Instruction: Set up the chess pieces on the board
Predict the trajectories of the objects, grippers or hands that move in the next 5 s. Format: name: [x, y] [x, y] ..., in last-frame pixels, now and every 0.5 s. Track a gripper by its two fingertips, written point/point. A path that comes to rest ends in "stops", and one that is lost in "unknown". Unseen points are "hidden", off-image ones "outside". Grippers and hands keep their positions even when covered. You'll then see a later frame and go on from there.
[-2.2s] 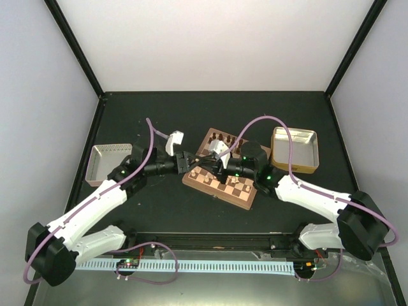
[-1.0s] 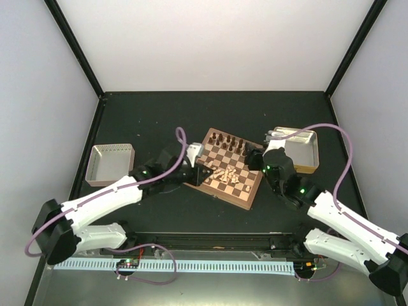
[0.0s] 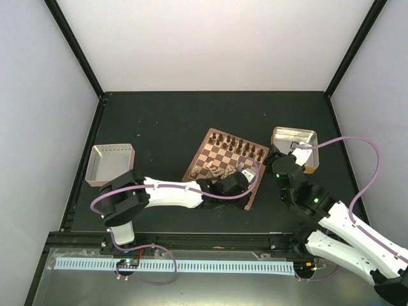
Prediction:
left gripper: [247, 191]/[244, 194] [247, 191]/[244, 194] [238, 183]/[235, 188] [225, 172]/[222, 178] [210, 164]/[207, 170] [197, 166]/[195, 173] stops
right gripper: [264, 162]/[273, 145] [270, 163]/[280, 146] [264, 164]/[272, 148] [252, 165]/[257, 150] [240, 168]/[241, 156] [228, 175]/[229, 169] [224, 177]/[225, 171] [227, 175]/[228, 170] [232, 176]/[233, 171] [234, 181]/[236, 176] [233, 183]/[235, 180]

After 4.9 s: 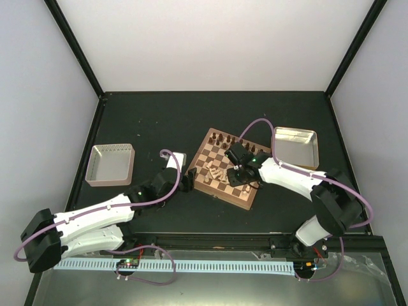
light wooden pawn: hidden [232, 168] [232, 168] [232, 168] hidden hidden hidden hidden [210, 153] [209, 156] [210, 157]
left gripper: [197, 168]/[195, 173] [197, 168]/[195, 173] [197, 168]/[195, 173] [197, 168]/[195, 173] [197, 168]/[195, 173] [197, 166]/[195, 172] [197, 163]/[195, 170] [199, 160]/[197, 166] [204, 155]/[202, 159] [209, 157]/[209, 160] [212, 156]/[212, 159]
right gripper: [233, 183]/[235, 180] [236, 186]/[238, 182] [237, 187]/[240, 183] [234, 175]/[236, 170] [231, 172]/[232, 167] [228, 168]/[230, 164] [226, 164]/[227, 161] [221, 161]/[222, 157] [212, 157]/[213, 153] [209, 159]/[210, 155] [208, 160]/[209, 156]

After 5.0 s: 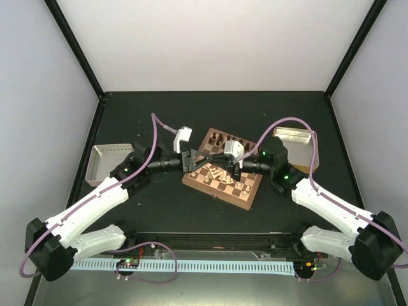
left gripper: [212, 156]/[212, 159] [209, 154]/[209, 157] [206, 153]/[206, 156] [206, 153]/[206, 156] [205, 157]/[204, 159] [205, 162]/[205, 164] [205, 164]/[204, 166] [205, 162]/[205, 165] [207, 164]/[206, 166] [206, 168]/[205, 171] [205, 168]/[204, 171]
right gripper: [208, 160]/[209, 156] [206, 159]/[207, 155] [203, 158]/[204, 154] [201, 161]/[204, 151] [207, 158]/[214, 147] [216, 153]/[226, 144] [222, 150]/[234, 142] [228, 149]/[241, 142] [237, 149]/[251, 145] stops

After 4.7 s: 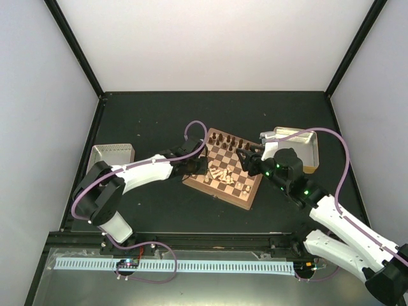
left gripper: [205, 169]/[205, 171] [205, 168]/[204, 171] [205, 166]/[204, 171] [200, 162]/[198, 168] [182, 154]/[179, 161] [177, 156]/[175, 162] [178, 156]/[175, 162] [178, 156]/[175, 162] [178, 156]/[175, 162] [184, 157]/[182, 162] [193, 158]/[192, 163]
right gripper: [237, 150]/[251, 146] [237, 150]/[251, 146] [237, 150]/[251, 146] [236, 153]/[248, 149] [227, 169]/[230, 161] [218, 177]/[219, 170] [216, 178]/[218, 171] [215, 176]/[217, 171] [214, 175]/[216, 171] [212, 173]/[213, 169] [208, 171]/[210, 167]

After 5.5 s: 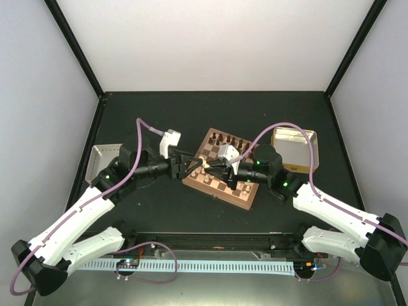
tall light wooden chess piece: [204, 163] [202, 165] [198, 164] hidden hidden hidden hidden hidden hidden hidden [222, 185]
left gripper: [201, 159]/[201, 163] [201, 160]/[201, 163] [199, 159]/[197, 162] [199, 161]/[197, 165] [208, 170]/[206, 174] [219, 181]/[217, 184] [223, 184]/[220, 186] [224, 184]/[221, 186] [224, 184]/[221, 186] [224, 183]/[220, 187] [223, 171]/[220, 177]
right gripper: [205, 170]/[207, 164] [202, 172]/[206, 162] [201, 174]/[208, 156] [224, 167]/[229, 149] [248, 162]/[250, 143] [252, 162]/[257, 143] [253, 163]/[259, 144] [253, 163]/[259, 143] [253, 163]/[259, 143] [253, 163]/[259, 143] [251, 164]/[254, 146]

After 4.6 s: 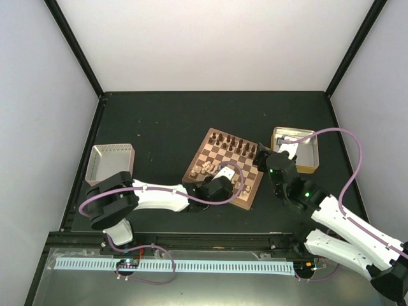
light wooden pawn: hidden [229, 170] [229, 170] hidden hidden hidden hidden [218, 153] [218, 156] [215, 158] [209, 161]
left gripper: [224, 183]/[220, 187] [223, 168]/[220, 175] [190, 150]/[187, 157] [192, 154]/[190, 159] [196, 158]/[194, 162] [201, 159]/[199, 163] [207, 159]/[206, 163] [213, 159]/[212, 163] [217, 158]/[216, 161] [215, 158]/[215, 161] [210, 160]/[209, 163]
right gripper: [253, 163]/[259, 143] [251, 164]/[253, 147] [230, 174]/[230, 166] [228, 174]/[229, 168] [227, 174]/[228, 169] [224, 169]/[225, 164] [220, 163]/[222, 158] [217, 156]/[219, 152] [215, 160]/[218, 155] [220, 161]/[222, 154] [230, 160]/[230, 148]

